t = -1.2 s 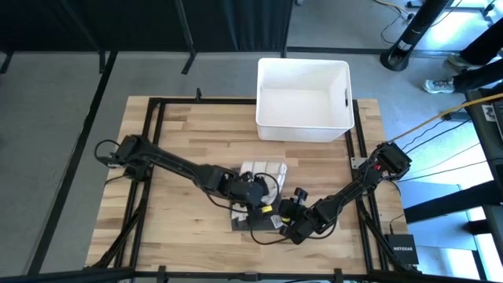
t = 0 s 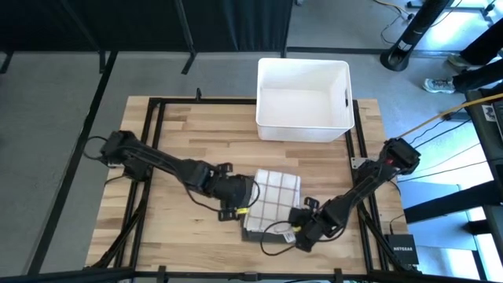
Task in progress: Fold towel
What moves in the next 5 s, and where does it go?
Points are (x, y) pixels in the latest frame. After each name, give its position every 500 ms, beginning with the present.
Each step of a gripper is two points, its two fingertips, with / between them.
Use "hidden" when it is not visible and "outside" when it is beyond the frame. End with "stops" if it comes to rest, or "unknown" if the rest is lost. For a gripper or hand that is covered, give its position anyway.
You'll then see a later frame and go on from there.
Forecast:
robot's left gripper: (238, 191)/(239, 199) (253, 181)/(253, 188) (259, 166)/(261, 172) (259, 174)/(260, 179) (260, 180)/(260, 181) (253, 188)/(254, 188) (246, 180)/(246, 181) (233, 176)/(235, 182) (211, 158)/(213, 166) (209, 163)/(209, 169) (205, 162)/(205, 162)
robot's right gripper: (295, 229)/(297, 222) (293, 226)/(295, 218) (290, 217)/(293, 210) (290, 218)/(292, 211) (290, 218)/(292, 211) (291, 222)/(293, 215) (290, 222)/(293, 215) (292, 224)/(294, 216) (279, 225)/(279, 217) (271, 177)/(271, 172) (290, 165)/(290, 164)

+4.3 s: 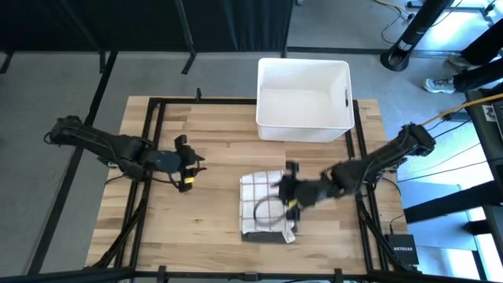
robot's left gripper: (205, 160)/(206, 167) (210, 166)/(210, 166) (201, 163)/(201, 163) (197, 159)/(197, 159) stops
robot's right gripper: (270, 198)/(270, 190) (279, 165)/(279, 164) (298, 163)/(298, 162) (301, 165)/(301, 165) (310, 162)/(310, 162) stops

